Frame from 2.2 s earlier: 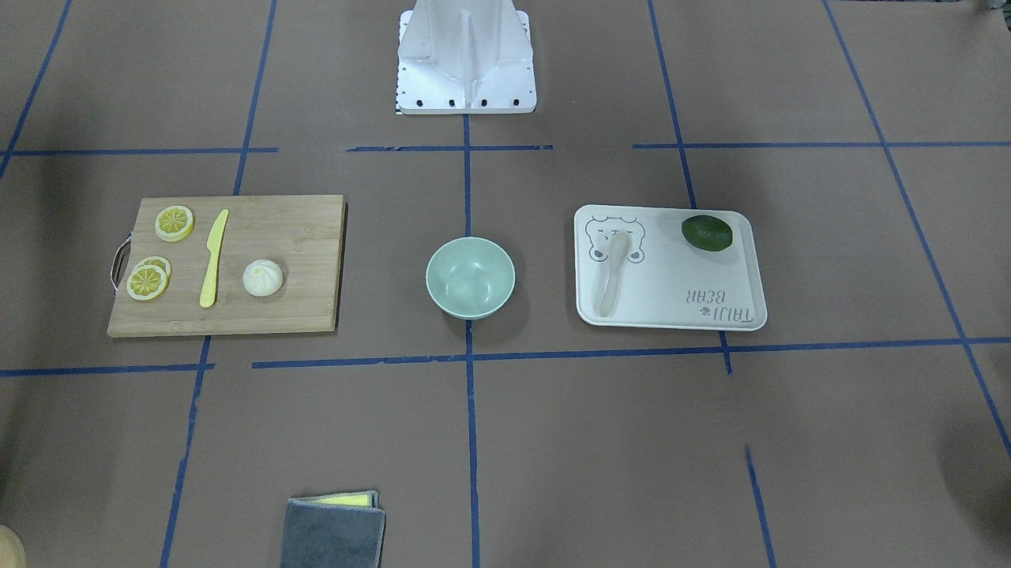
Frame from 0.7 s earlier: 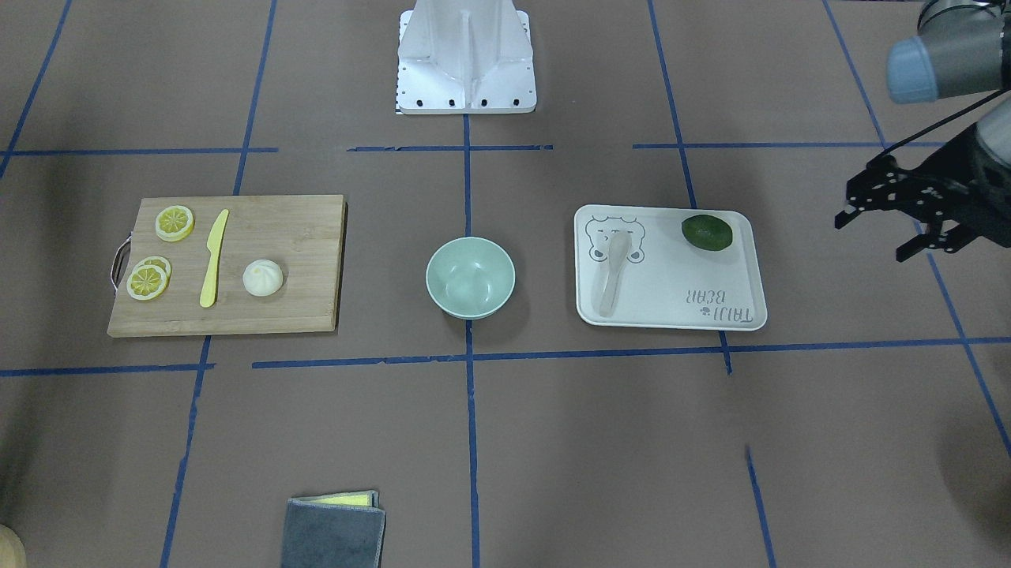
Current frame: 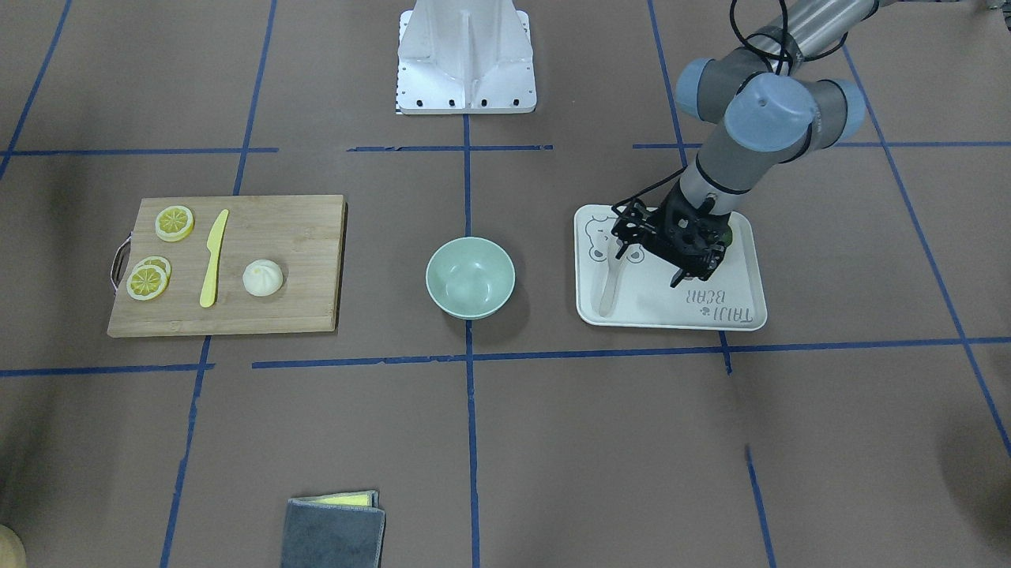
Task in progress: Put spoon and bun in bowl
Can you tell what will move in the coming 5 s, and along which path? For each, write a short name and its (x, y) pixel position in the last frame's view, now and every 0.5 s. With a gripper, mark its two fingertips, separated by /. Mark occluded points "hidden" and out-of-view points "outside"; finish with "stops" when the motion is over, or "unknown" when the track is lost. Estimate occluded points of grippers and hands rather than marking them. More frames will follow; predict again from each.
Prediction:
translucent white spoon: (613, 270) (613, 270) (613, 273) (605, 274) (582, 270) (559, 265) (525, 275) (491, 286) (460, 295) stops
robot's left gripper: (674, 283)/(623, 257) (639, 282)/(595, 258) (635, 282)/(595, 260) (622, 278)/(604, 268) (613, 272)/(601, 265) (563, 269)/(550, 261) (487, 288)/(473, 280) (465, 284)/(451, 276) (488, 293)/(455, 274) (571, 306)/(518, 280) (662, 299)/(605, 272)
robot's right gripper: outside outside outside outside outside outside outside outside (43, 235)/outside (167, 254)/(106, 265) (277, 281)/(219, 284)

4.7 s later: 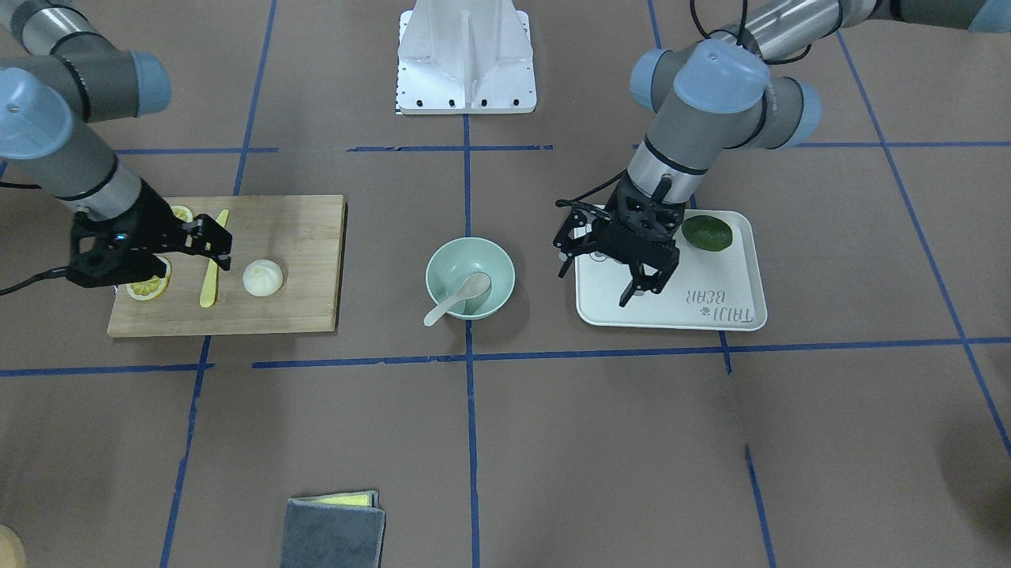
round white bun: (262, 278) (262, 278) (286, 274) (331, 268) (377, 261) (411, 264) (437, 272) (457, 278) stops
robot's left gripper: (618, 304)/(563, 278) (668, 298)/(610, 271) (669, 297)/(610, 270) (668, 296)/(609, 268) (679, 288)/(619, 260) (696, 282)/(637, 255) (707, 280)/(646, 252) (750, 285)/(688, 258) (872, 294)/(804, 265) outside/(940, 264) outside
robot's right gripper: (225, 267)/(165, 275) (283, 282)/(226, 284) (282, 281)/(241, 282) (268, 277)/(261, 277) (348, 263)/(342, 262) (450, 265)/(446, 264) (483, 266)/(468, 263) (447, 251)/(394, 245) (278, 250)/(221, 248) (89, 245)/(23, 250) outside

